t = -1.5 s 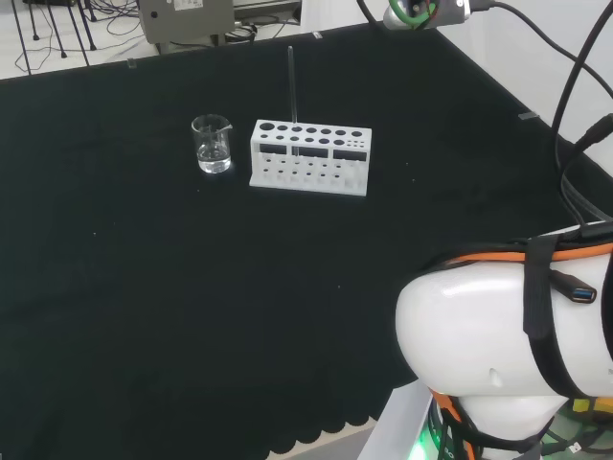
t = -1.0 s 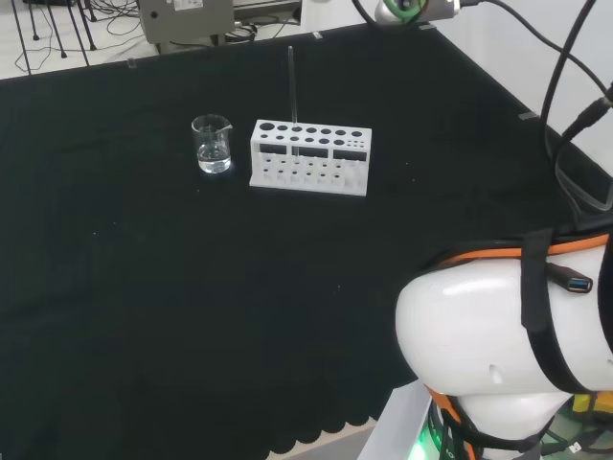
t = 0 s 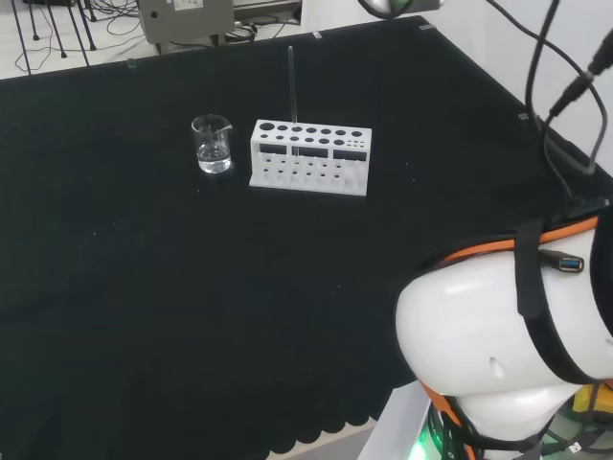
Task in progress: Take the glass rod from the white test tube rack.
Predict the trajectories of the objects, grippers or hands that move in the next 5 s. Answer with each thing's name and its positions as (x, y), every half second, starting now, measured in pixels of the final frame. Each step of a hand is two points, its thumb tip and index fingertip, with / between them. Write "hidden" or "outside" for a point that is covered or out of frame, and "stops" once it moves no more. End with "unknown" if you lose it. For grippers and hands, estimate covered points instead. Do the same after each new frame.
robot hand: outside outside outside outside outside outside (292, 11)/(280, 15) (293, 20)/(280, 23) (295, 34)/(282, 37) (299, 50)/(287, 55) (297, 58)/(284, 64)

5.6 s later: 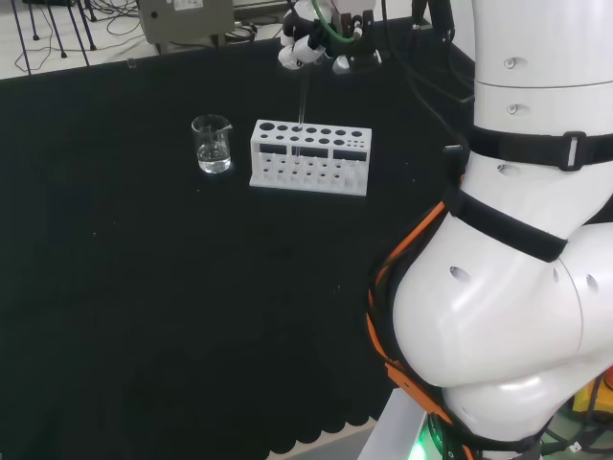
robot hand: (300, 54)/(287, 61) (307, 51)/(295, 59) (307, 58)/(294, 66) (308, 57)/(296, 66) (314, 56)/(303, 66) (317, 63)/(306, 73) (315, 66)/(303, 77) (317, 66)/(305, 77) (316, 63)/(304, 74) (316, 63)/(304, 72) (312, 53)/(300, 59)

